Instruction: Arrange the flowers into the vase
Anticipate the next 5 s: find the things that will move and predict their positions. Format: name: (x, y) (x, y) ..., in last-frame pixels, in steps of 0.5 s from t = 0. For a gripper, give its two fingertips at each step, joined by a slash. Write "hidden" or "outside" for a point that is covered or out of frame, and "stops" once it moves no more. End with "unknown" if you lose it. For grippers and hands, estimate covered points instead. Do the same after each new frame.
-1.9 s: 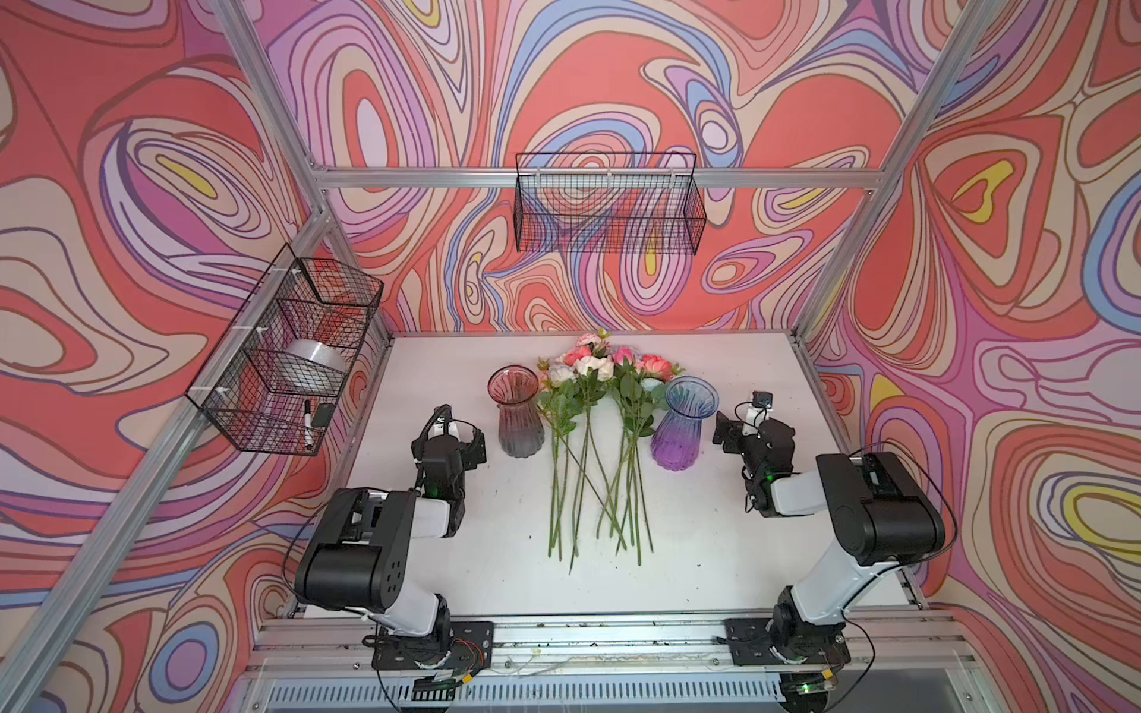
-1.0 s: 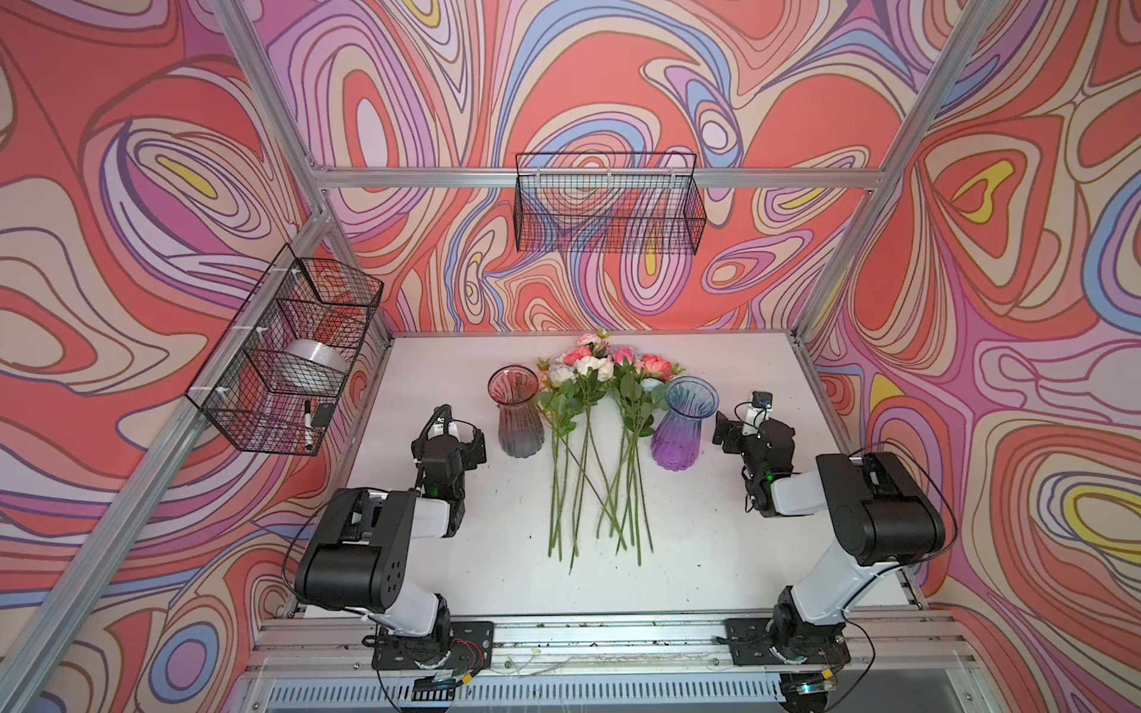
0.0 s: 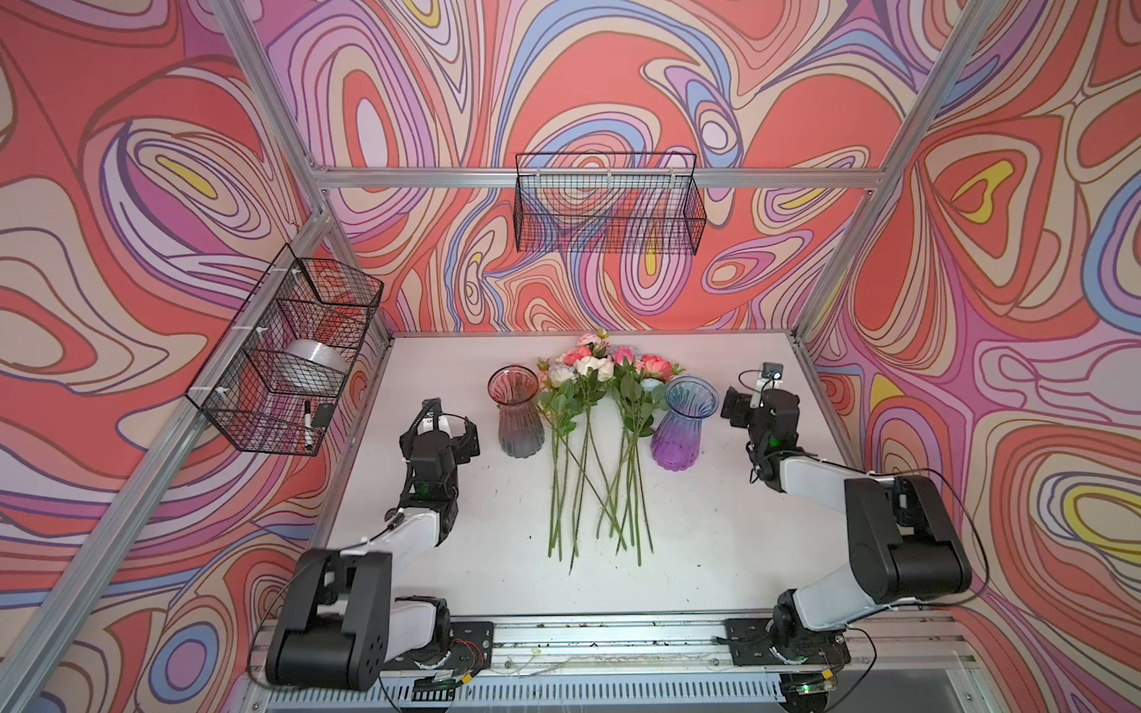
purple and blue glass vase: (683, 424) (683, 424) (683, 424) (682, 424) (681, 424) (705, 418) (719, 417) stops
robot's left gripper: (417, 423)/(464, 417) (343, 415)/(393, 385) (487, 431)/(513, 426) (548, 398)/(574, 397) (578, 381)/(604, 379) (576, 390)/(603, 390) (575, 393)/(603, 393) (573, 393)/(603, 393) (535, 389)/(572, 386) (507, 387)/(546, 378) (515, 390)/(552, 381)
robot's right gripper: (731, 385)/(773, 391) (753, 324)/(774, 335) (714, 388)/(734, 396) (702, 395)/(718, 400) (705, 403)/(707, 404) (729, 397)/(731, 398) (738, 398)/(747, 402) (749, 387)/(766, 394) (663, 383)/(668, 383) (628, 440)/(630, 440) (631, 452)/(633, 452)

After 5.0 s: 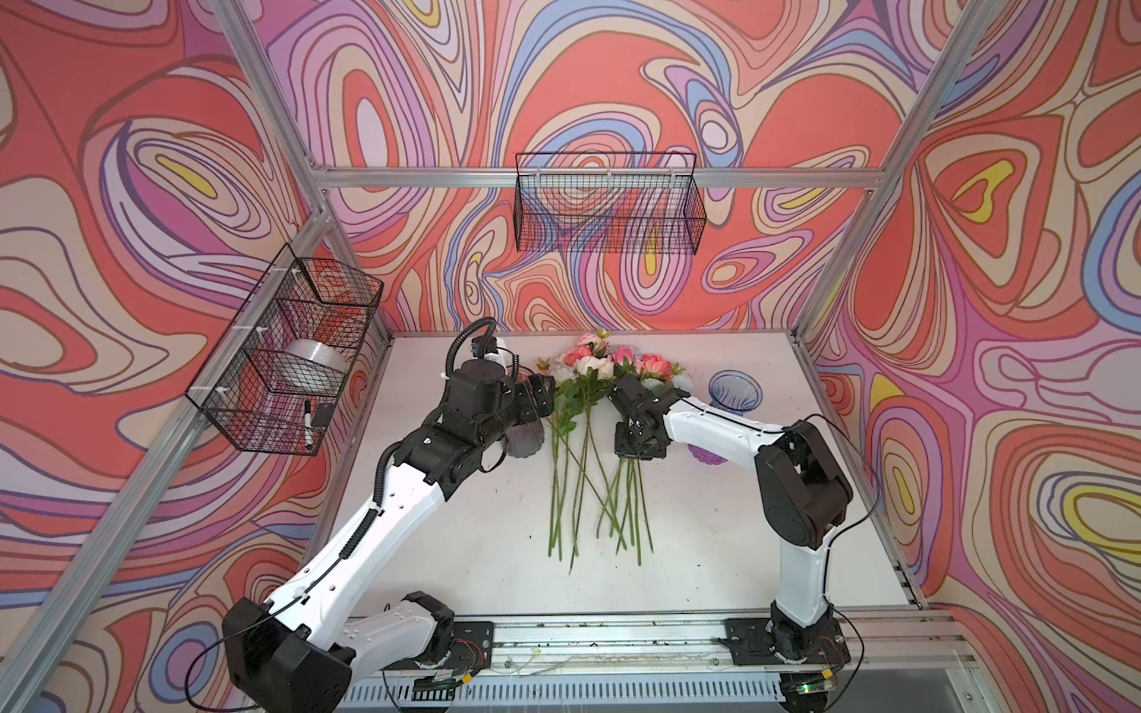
light pink rose: (638, 440) (638, 440) (641, 439) (642, 412) (646, 374) (642, 344) (695, 280) (727, 267) (745, 287) (763, 307) (757, 329)
robot's left gripper: (515, 390)/(552, 381) (515, 390)/(551, 380) (515, 391)/(549, 379) (519, 391)/(552, 380) (539, 385)/(569, 377) (562, 380)/(586, 376) (586, 385)/(605, 384) (623, 408)/(639, 408) (635, 419)/(650, 417) stops
robot's right gripper: (631, 452)/(633, 452) (634, 452)/(634, 452) (638, 451)/(638, 451) (643, 428)/(643, 428) (647, 404)/(647, 404) (636, 400)/(636, 400) (668, 353)/(668, 353) (757, 290)/(757, 290) (776, 301)/(776, 301) (749, 366)/(749, 366) (737, 378)/(745, 380)

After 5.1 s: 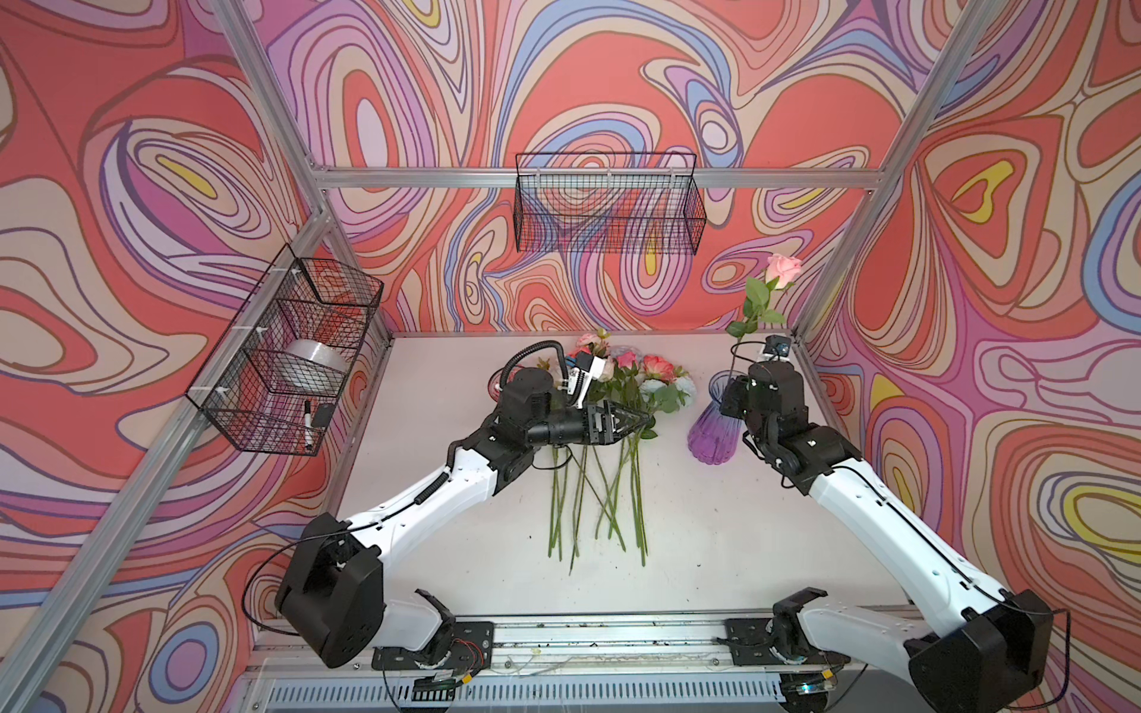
light pink rose: (752, 333) (718, 330) stops
bright pink rose: (633, 444) (633, 444) (633, 444) (633, 444) (633, 444) (633, 444) (633, 444) (638, 433) (641, 407) (643, 372) (661, 326)
robot's left gripper: (629, 421)/(647, 420) (618, 419)/(640, 420) (555, 398)/(592, 396) (520, 391)/(561, 383) (541, 404)/(577, 396) (548, 413)/(583, 406) (549, 414)/(584, 406) (549, 414)/(584, 406) (550, 414)/(584, 407) (559, 406)/(592, 400) (598, 409)/(623, 406)
robot's right gripper: (738, 379)/(747, 381) (741, 373)/(753, 375) (676, 385)/(686, 385) (638, 432)/(643, 432) (642, 446)/(648, 446) (636, 452)/(641, 453) (636, 454)/(636, 454) (640, 443)/(640, 443) (641, 427)/(641, 427) (641, 397)/(641, 397) (653, 368)/(653, 368)

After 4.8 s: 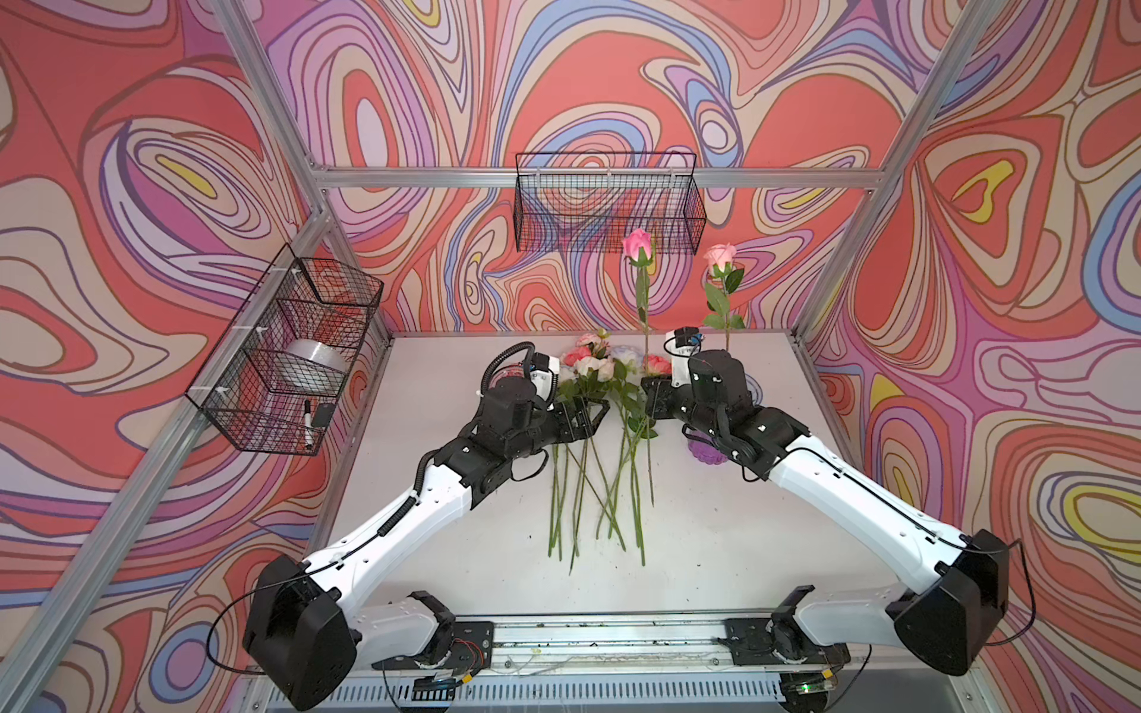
bright pink rose: (645, 344) (685, 298) (734, 273) (783, 248) (816, 241) (788, 295) (777, 321) (774, 337) (767, 335) stops
robot's left gripper: (579, 410)/(608, 406) (621, 415)/(640, 414) (638, 427)/(655, 430) (641, 430)/(658, 433) (641, 430)/(658, 434) (642, 431)/(659, 436) (641, 433)/(658, 438) (640, 435)/(659, 441) (633, 431)/(654, 439) (552, 400)/(592, 399) (494, 396)/(534, 382)
robot's right gripper: (644, 380)/(644, 380) (679, 348)/(679, 348) (736, 302)/(736, 302) (806, 281)/(806, 281) (783, 305)/(783, 305) (763, 348)/(763, 348) (753, 364)/(755, 365) (748, 369)/(755, 371) (746, 354)/(756, 357) (686, 361)/(689, 362) (616, 419)/(621, 418)

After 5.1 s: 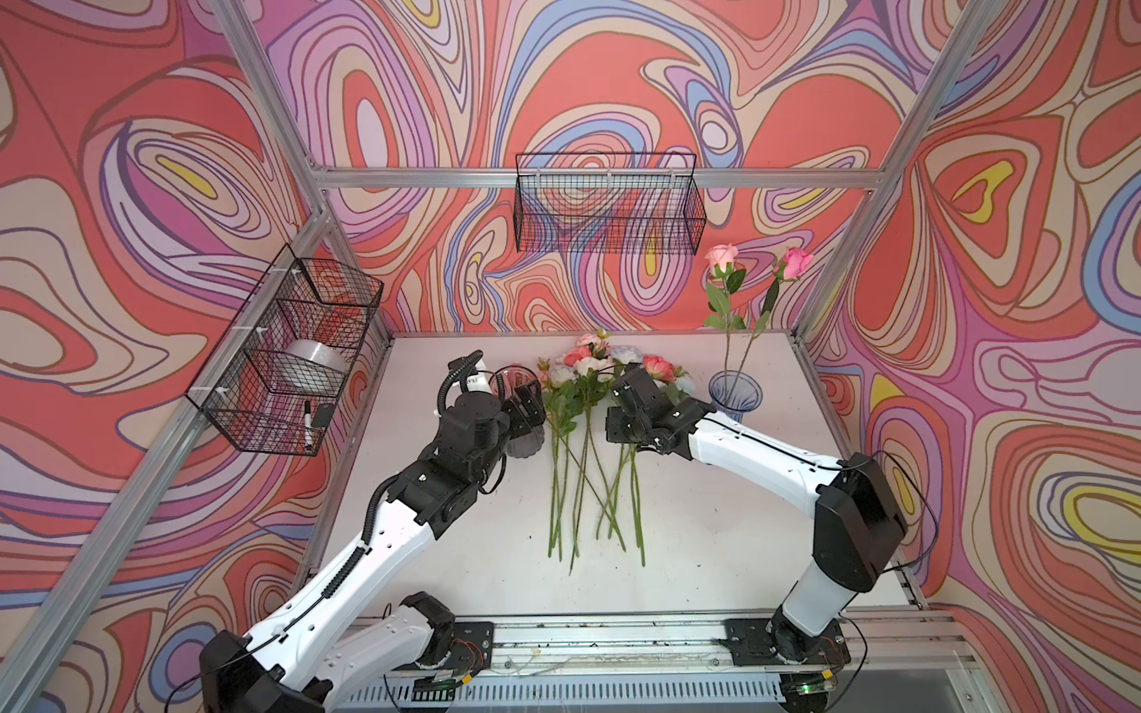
white rose: (585, 446) (585, 446) (585, 445) (586, 436) (590, 415) (601, 377) (612, 357) (656, 307) (739, 255) (759, 258) (778, 261)
robot's left gripper: (498, 397)/(537, 383) (506, 402)/(543, 387) (508, 403)/(543, 387) (510, 404)/(544, 387) (517, 402)/(550, 386) (533, 395)/(563, 382) (546, 391)/(573, 381) (598, 406)/(619, 406) (650, 450)/(672, 462) stops
robot's right gripper: (614, 423)/(619, 423) (594, 436)/(598, 436) (582, 446)/(586, 447) (584, 449)/(584, 449) (593, 419)/(593, 419) (601, 390)/(601, 390) (611, 376)/(611, 376) (654, 344)/(654, 344) (732, 298)/(732, 298) (790, 265)/(790, 265) (783, 297)/(783, 297)

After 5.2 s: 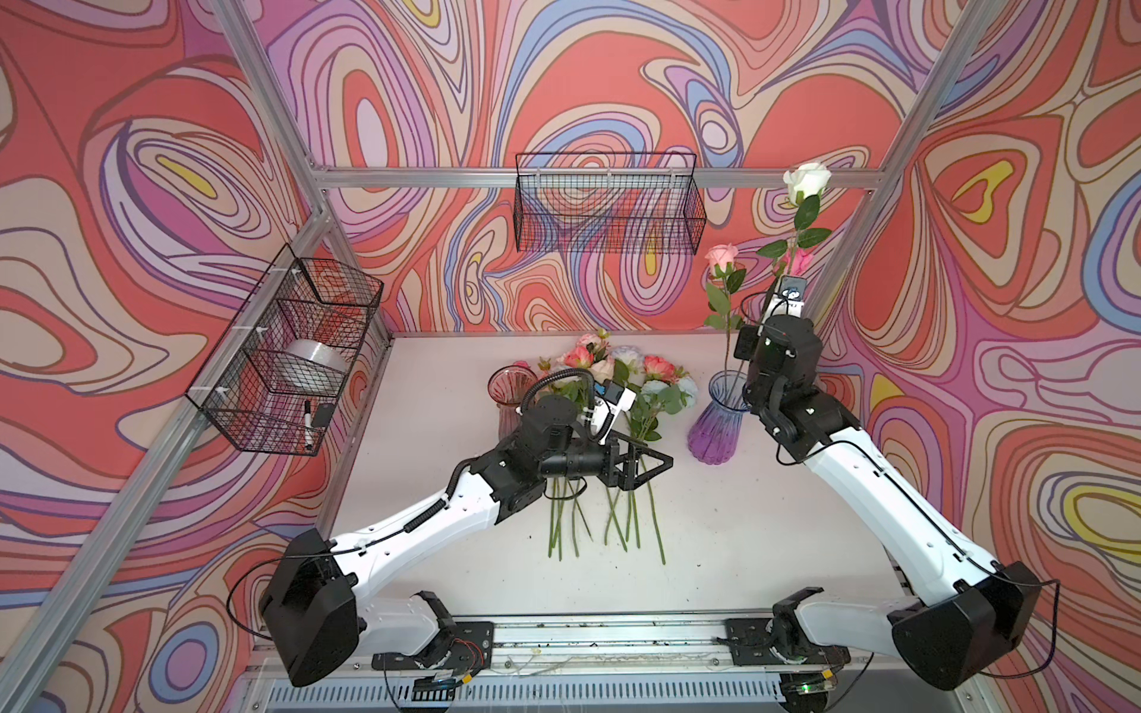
white rose: (784, 262) (773, 294) (754, 333) (736, 326) stops
pale blue flower stem: (649, 433) (649, 433) (649, 433) (649, 433) (649, 433) (650, 429) (655, 414) (654, 371) (641, 338) (642, 327) (658, 303)
robot's left gripper: (648, 450)/(671, 464) (647, 449)/(670, 463) (637, 444)/(665, 459) (610, 424)/(644, 434) (617, 452)/(639, 460) (614, 477)/(623, 481) (628, 462)/(630, 463) (627, 436)/(628, 437) (620, 420)/(621, 421) (622, 420)/(623, 420) (597, 406)/(629, 419)
robot's right gripper: (775, 313)/(775, 313) (762, 329)/(770, 330) (765, 337)/(775, 339) (726, 342)/(735, 343) (692, 401)/(698, 401) (709, 415)/(714, 415) (713, 413)/(718, 414) (694, 392)/(710, 393) (618, 389)/(636, 388) (615, 388)/(615, 388) (646, 354)/(646, 354)

